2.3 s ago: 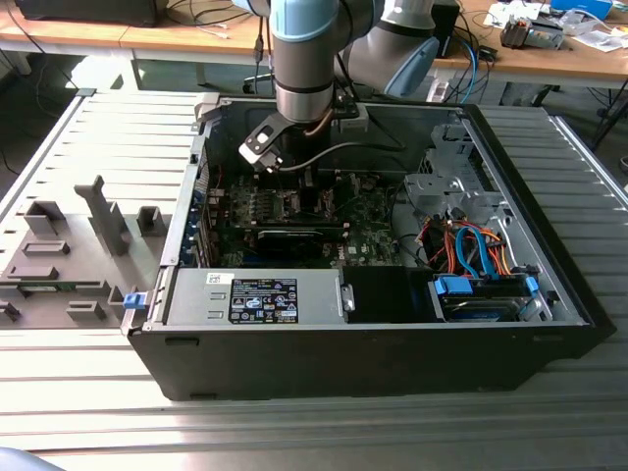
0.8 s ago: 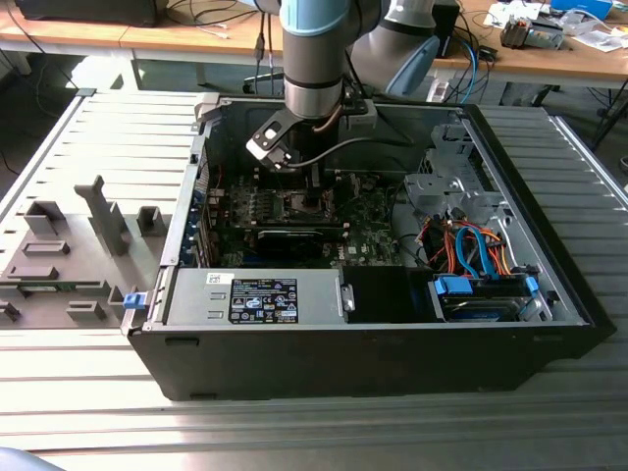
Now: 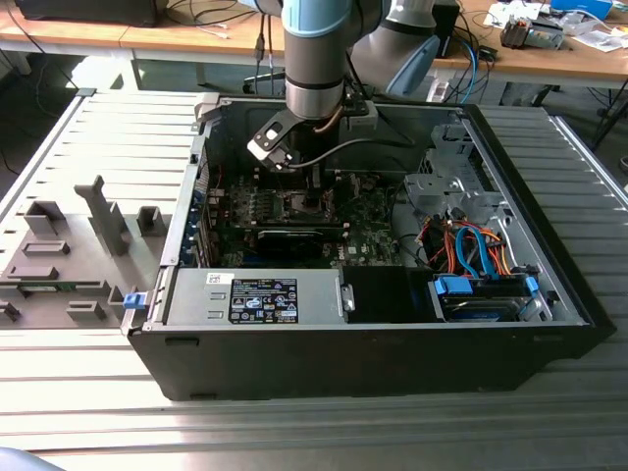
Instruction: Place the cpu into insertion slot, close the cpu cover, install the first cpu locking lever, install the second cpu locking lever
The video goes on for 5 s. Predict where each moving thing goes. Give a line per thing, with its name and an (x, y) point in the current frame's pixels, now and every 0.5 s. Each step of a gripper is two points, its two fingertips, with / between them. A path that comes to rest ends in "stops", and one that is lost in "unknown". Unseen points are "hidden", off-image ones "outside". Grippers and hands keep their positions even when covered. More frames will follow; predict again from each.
gripper: (312, 204)/(312, 204) (312, 199)/(312, 199) (313, 196)/(313, 195) (313, 191)/(313, 191) (313, 187)/(313, 187) (314, 184)/(314, 184) (314, 181)/(314, 180) (314, 177)/(314, 177) (315, 172)/(315, 172) (315, 168)/(315, 168) (316, 162)/(316, 161)

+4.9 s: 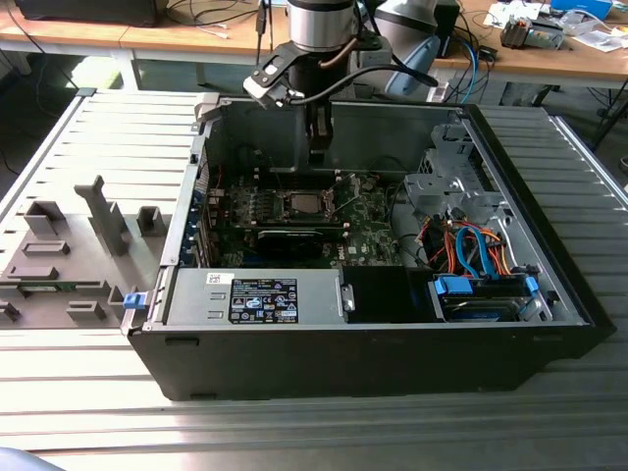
gripper: (316, 163)/(316, 163) (316, 161)/(316, 161) (316, 160)/(316, 160) (317, 160)/(317, 160) (319, 159)/(319, 159) (320, 158)/(320, 158) (321, 158)/(321, 158) (323, 157)/(323, 157) stops

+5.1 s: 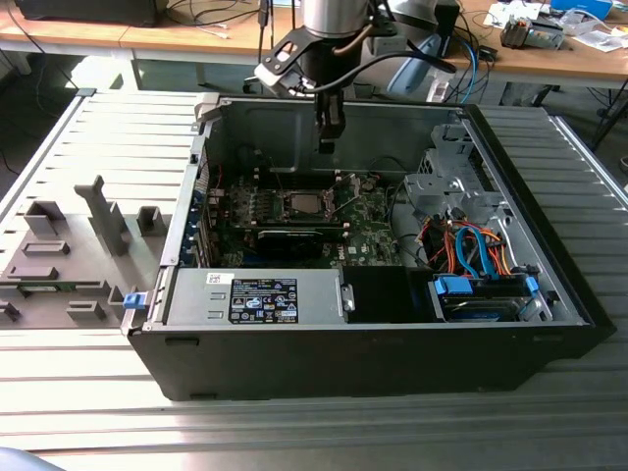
gripper: (326, 153)/(325, 153) (326, 153)/(326, 153) (328, 151)/(328, 151) (330, 149)/(330, 149) (332, 147)/(332, 147) (334, 145)/(334, 145) (336, 143)/(336, 143) (339, 142)/(339, 141) (342, 139)/(342, 139) (345, 137)/(345, 137) (348, 135)/(348, 135)

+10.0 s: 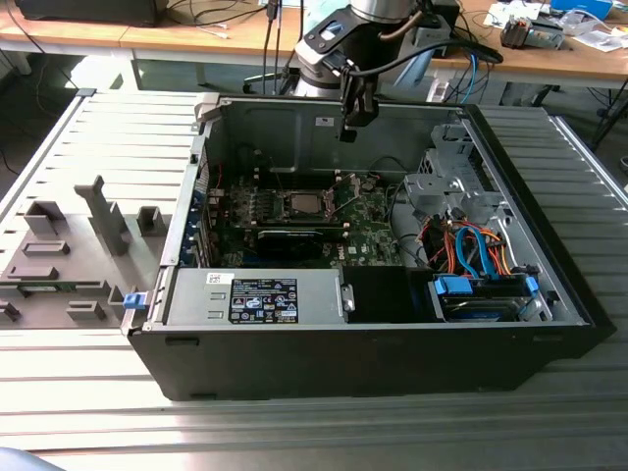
gripper: (346, 141)/(346, 141) (346, 142)/(346, 142) (347, 142)/(346, 142) (347, 142)/(347, 142) (348, 143)/(348, 142) (349, 143)/(349, 142) (352, 143)/(352, 143) (354, 143)/(354, 143) (357, 144)/(357, 144) (359, 144)/(359, 144) (362, 145)/(362, 145)

